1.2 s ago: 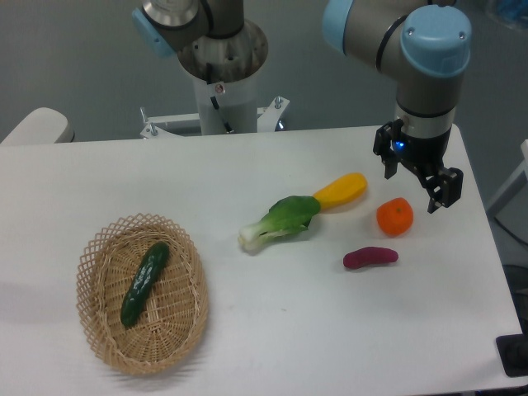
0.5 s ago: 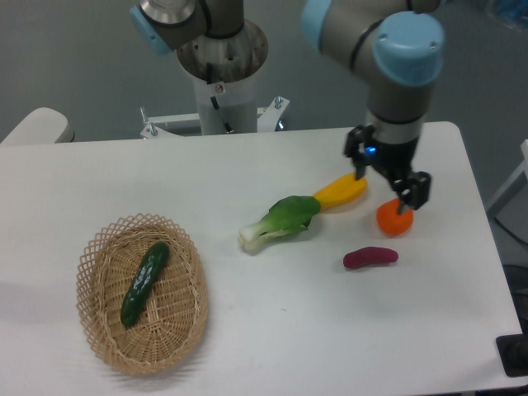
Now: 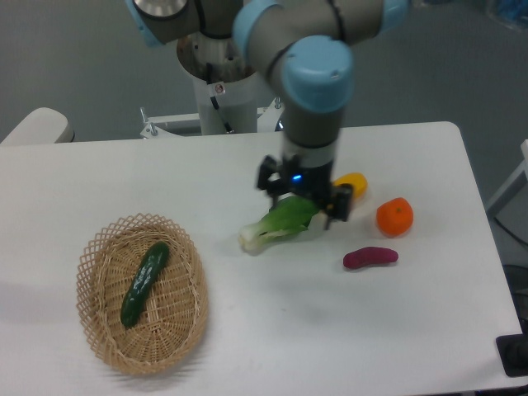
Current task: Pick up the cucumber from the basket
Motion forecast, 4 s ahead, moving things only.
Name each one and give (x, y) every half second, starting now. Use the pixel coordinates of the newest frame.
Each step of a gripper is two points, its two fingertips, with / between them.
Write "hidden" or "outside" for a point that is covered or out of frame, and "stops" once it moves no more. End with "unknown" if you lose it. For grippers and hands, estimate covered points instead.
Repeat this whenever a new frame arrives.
green cucumber: (144, 284) (144, 284) (144, 284) (144, 284) (144, 284) (144, 286) (177, 284) (253, 273) (330, 262)
gripper: (324, 225)/(275, 207) (245, 240)/(195, 228) (190, 262)/(146, 246) (169, 275)/(128, 259) (166, 279)/(127, 263) (153, 278)/(144, 275) (149, 288)/(142, 285) (210, 298)/(201, 295) (330, 264)/(321, 260)

